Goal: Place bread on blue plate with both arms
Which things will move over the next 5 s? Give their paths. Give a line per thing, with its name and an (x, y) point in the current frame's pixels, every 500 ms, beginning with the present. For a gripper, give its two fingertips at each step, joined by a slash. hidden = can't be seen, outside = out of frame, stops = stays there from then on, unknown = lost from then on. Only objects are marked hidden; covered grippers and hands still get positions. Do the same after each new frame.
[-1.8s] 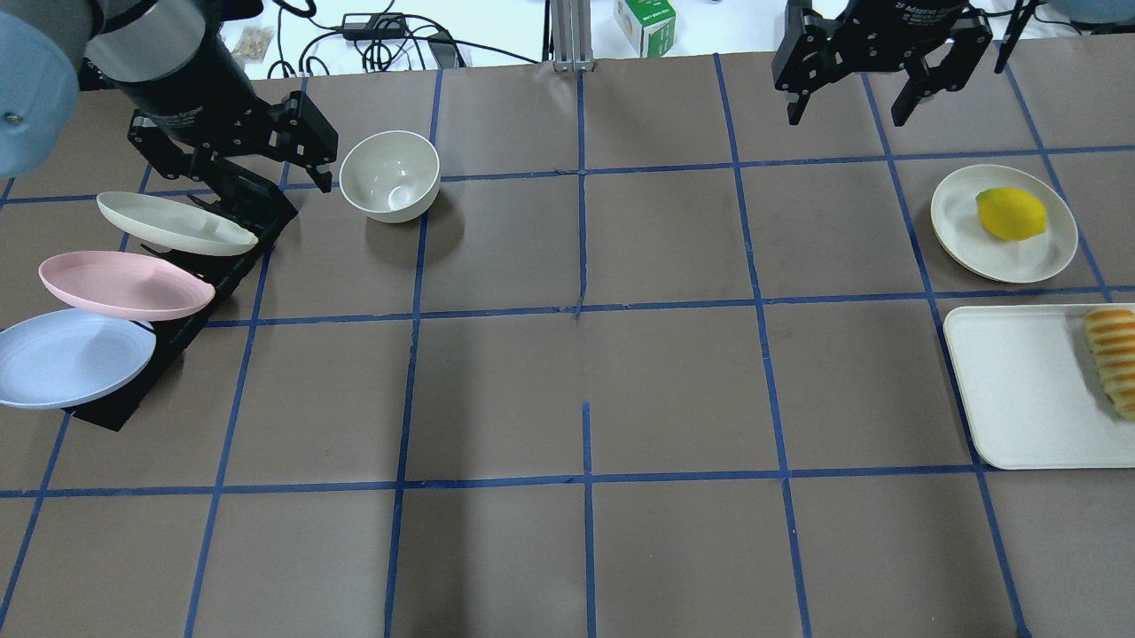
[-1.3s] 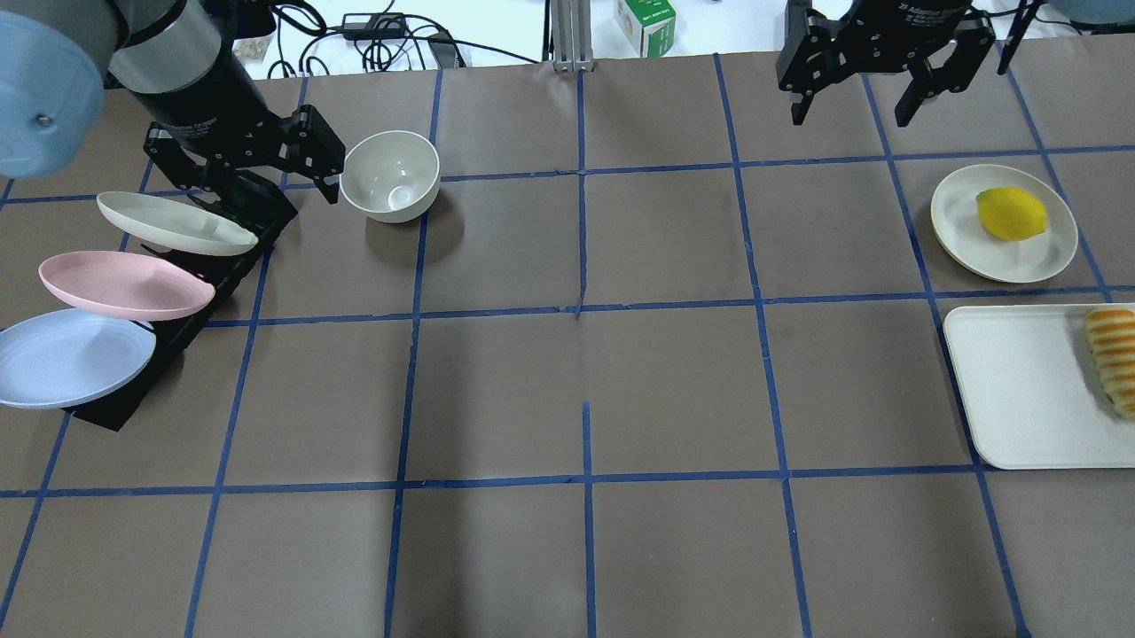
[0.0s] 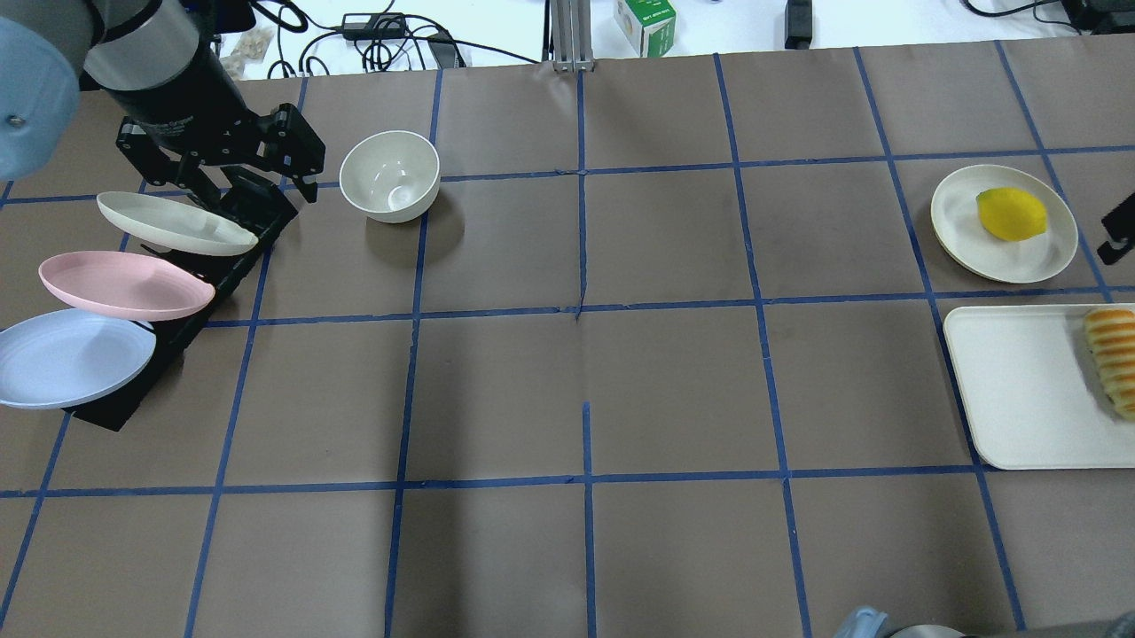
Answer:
blue plate: (66, 358) (66, 358) (66, 358) (66, 358) (66, 358) (66, 358) (66, 358) (73, 362) (65, 359) (26, 356) (5, 351)
ridged golden bread: (1119, 362) (1119, 362) (1119, 362) (1119, 362) (1119, 362) (1119, 362) (1122, 368) (1128, 360) (1130, 344) (1131, 333) (1130, 312)
robot's left gripper: (219, 207)/(308, 199) (71, 223)/(158, 197) outside outside outside/(2, 325) outside/(22, 339) outside/(21, 359) outside outside outside outside
robot's right gripper: (1107, 256)/outside (1133, 326)/outside (1107, 343)/outside (1099, 350)/outside (1095, 353)/outside (1093, 357)/outside (1112, 361)/outside (1128, 348)/outside (1128, 337)/outside (1133, 328)/outside (1130, 298)/outside

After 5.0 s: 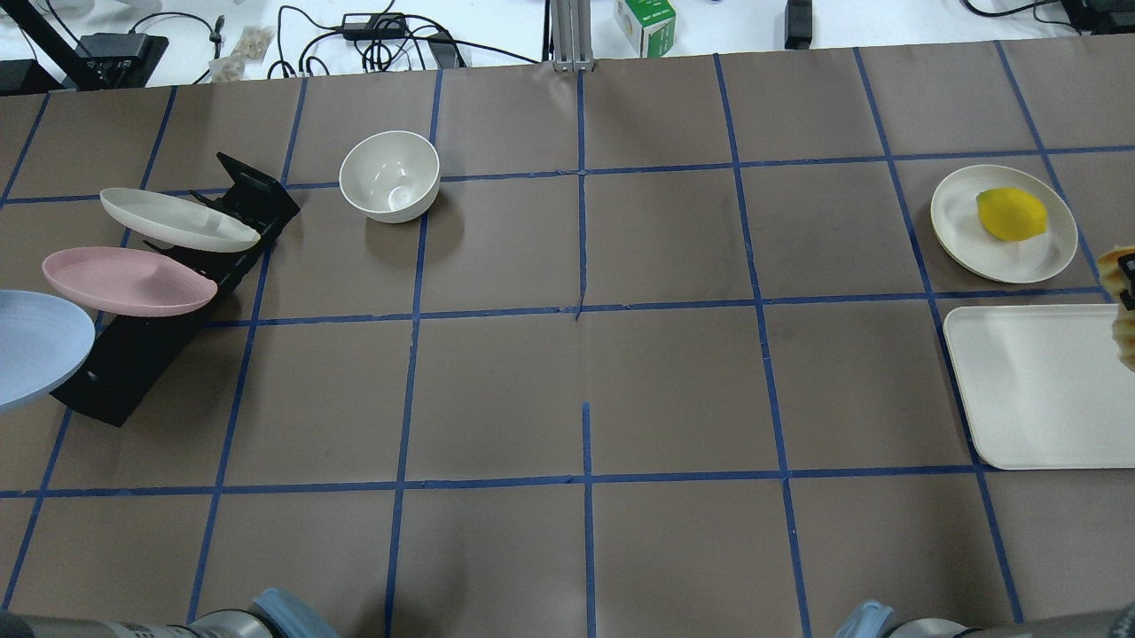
blue plate: (4, 351) (168, 247) (336, 201) (475, 217) (562, 261) (596, 290) stops
ridged golden bread: (1130, 310) (1068, 280) (1007, 253) (933, 241) (854, 256) (797, 279) (712, 280) (643, 278) (601, 288) (601, 295) (608, 302)
robot's left gripper: outside (59, 255)/(59, 255) (272, 215)/(272, 215) (424, 236)/(424, 236) (500, 278)/(500, 278) (537, 305)/(537, 305) (509, 295)/(545, 276) (407, 236)/(464, 214) (282, 218)/(350, 200) (210, 188)/(292, 169) (194, 180)/(281, 159)
robot's right gripper: (1127, 293)/outside (1064, 249)/(1077, 247) (985, 227)/(999, 226) (924, 216)/(937, 216) (841, 233)/(853, 233) (787, 253)/(800, 252) (702, 252)/(715, 252) (632, 250)/(647, 251) (586, 262)/(610, 265) (570, 248)/(630, 258) (620, 180)/(692, 186)

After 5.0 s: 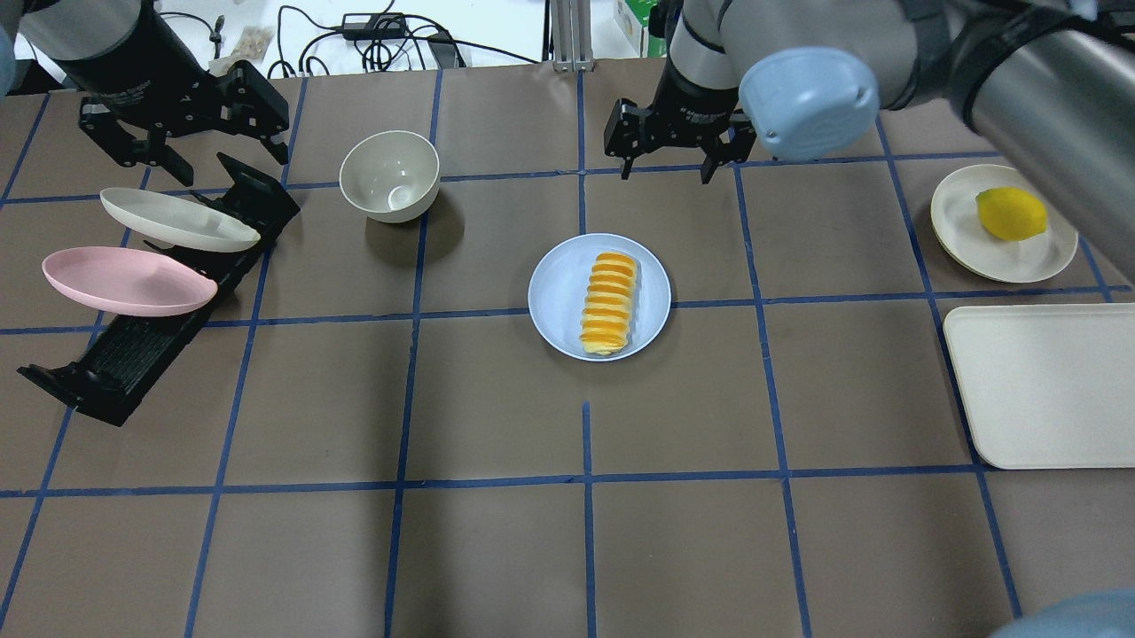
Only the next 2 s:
robot's left gripper: (196, 182)/(283, 162) (249, 205)/(335, 197) (265, 226)/(353, 225) (210, 229)/(300, 226) (212, 229)/(301, 224)
robot's right gripper: (627, 175)/(701, 180) (752, 148)/(845, 144) (787, 168)/(881, 163) (784, 162)/(877, 155) (783, 160)/(875, 153)

